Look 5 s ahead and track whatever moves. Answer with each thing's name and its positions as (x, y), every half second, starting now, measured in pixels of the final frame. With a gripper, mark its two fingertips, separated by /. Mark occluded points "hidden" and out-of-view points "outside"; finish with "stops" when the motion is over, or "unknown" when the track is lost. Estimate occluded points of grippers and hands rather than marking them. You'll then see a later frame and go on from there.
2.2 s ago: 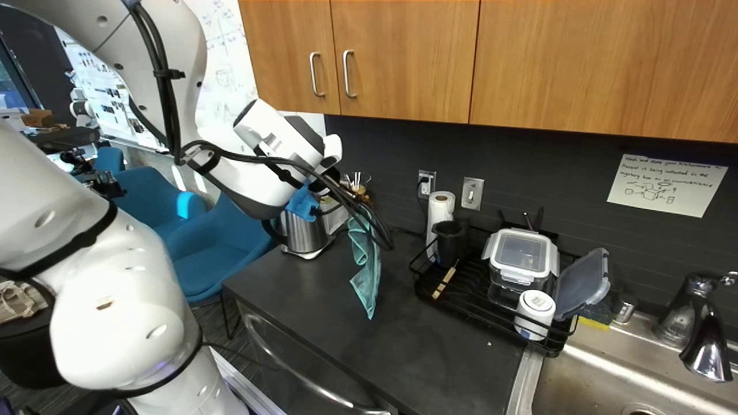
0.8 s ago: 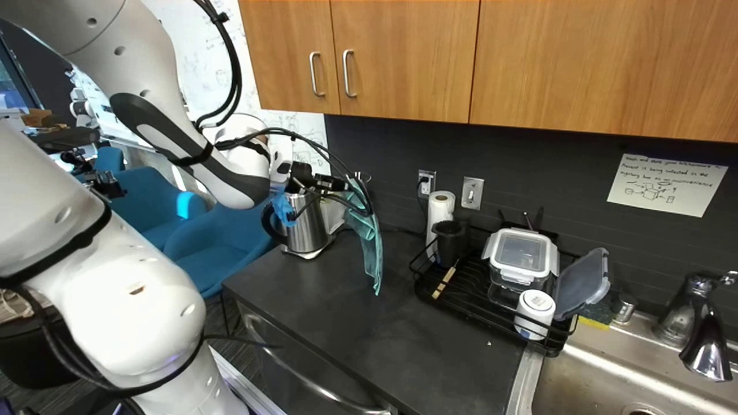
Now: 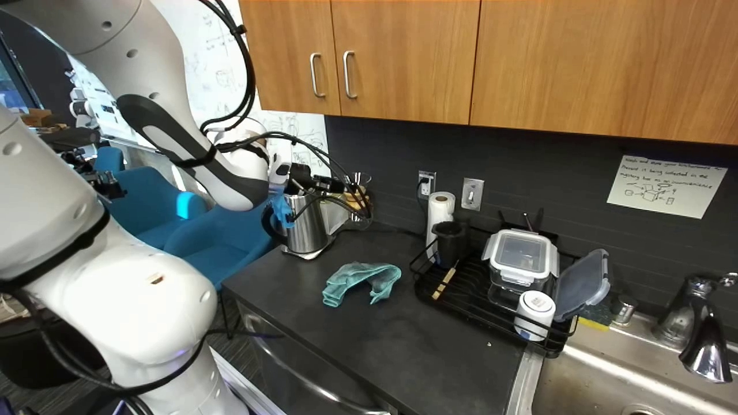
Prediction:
gripper: (355, 188)/(352, 187) (355, 188)/(352, 187) (358, 207)/(351, 206) (360, 229)/(347, 231) (351, 233)/(333, 237) (333, 244)/(308, 244) (344, 263)/(320, 260) (351, 276)/(327, 273) (354, 285)/(331, 282) stops

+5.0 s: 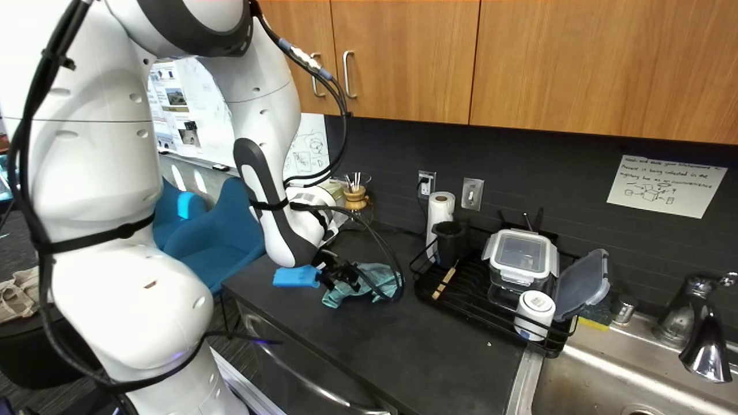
gripper: (357, 288)/(334, 287) (358, 284)/(334, 287) (357, 281)/(333, 287) (358, 287)/(333, 293) (358, 287)/(334, 293) (365, 279)/(342, 284) (368, 277)/(346, 283) (369, 279)/(347, 285) (370, 283)/(347, 289) (371, 282)/(349, 287) (378, 279)/(357, 284)

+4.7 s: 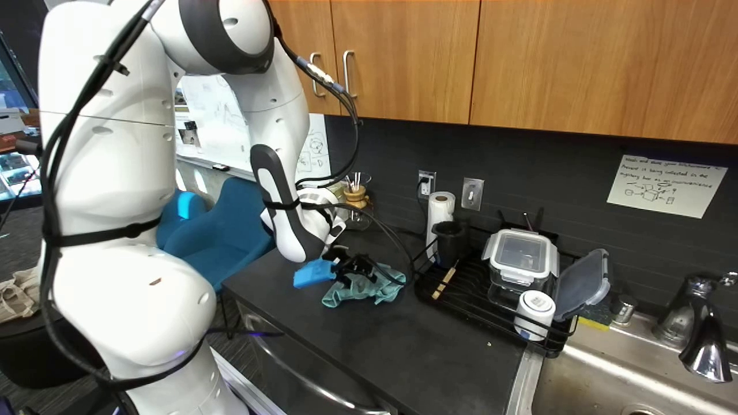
teal cloth: (366, 284) (366, 284) (367, 284) (367, 284) (371, 284) (373, 285) (370, 281) (367, 276) (363, 268) (344, 258) (327, 259)
gripper: (374, 279)/(352, 285) (378, 280)/(357, 285) (378, 280)/(357, 285) (378, 280)/(358, 285) (377, 283)/(365, 285) (370, 284)/(370, 284) (353, 266)/(353, 266) (337, 235)/(337, 235) (336, 220)/(336, 220) (327, 199)/(327, 199) (319, 194)/(319, 194)

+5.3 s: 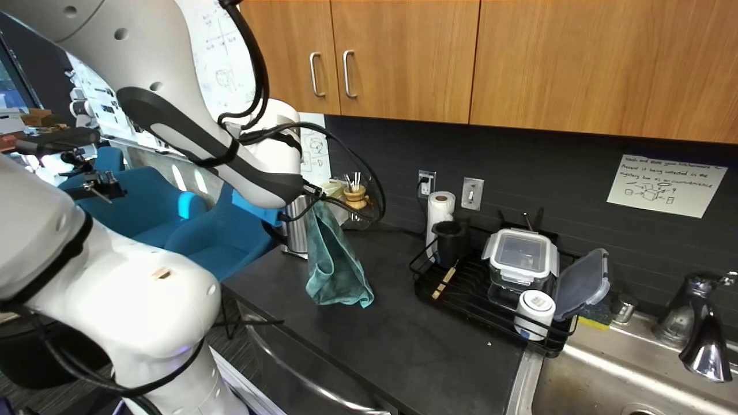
teal cloth: (332, 261) (325, 269) (325, 277) (326, 285) (326, 287) (328, 283) (331, 276) (333, 269) (330, 259) (325, 249) (332, 259)
gripper: (317, 195)/(316, 195) (312, 207)/(312, 207) (320, 222)/(320, 222) (331, 251)/(331, 250) (335, 258)/(335, 258) (337, 254)/(336, 254) (336, 238)/(336, 238) (335, 215)/(335, 215) (328, 190)/(327, 190) (318, 169)/(318, 169) (329, 184)/(329, 184)

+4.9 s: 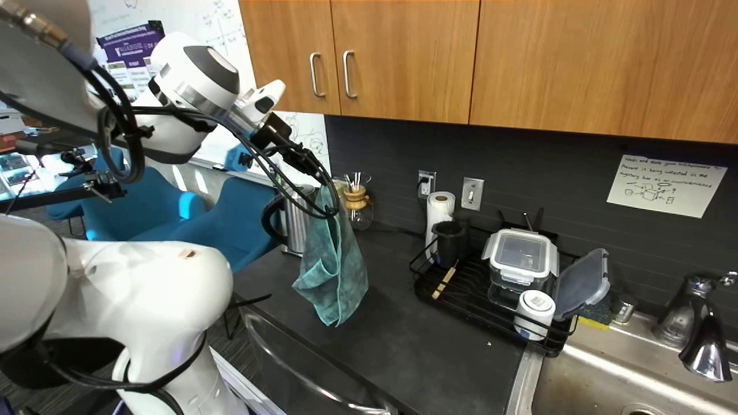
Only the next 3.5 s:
teal cloth: (331, 258) (341, 267) (341, 267) (344, 271) (346, 302) (347, 319) stops
gripper: (327, 181)/(327, 181) (335, 194)/(335, 194) (335, 194)/(335, 194) (335, 194)/(335, 194) (338, 194)/(331, 193) (339, 191)/(324, 190) stops

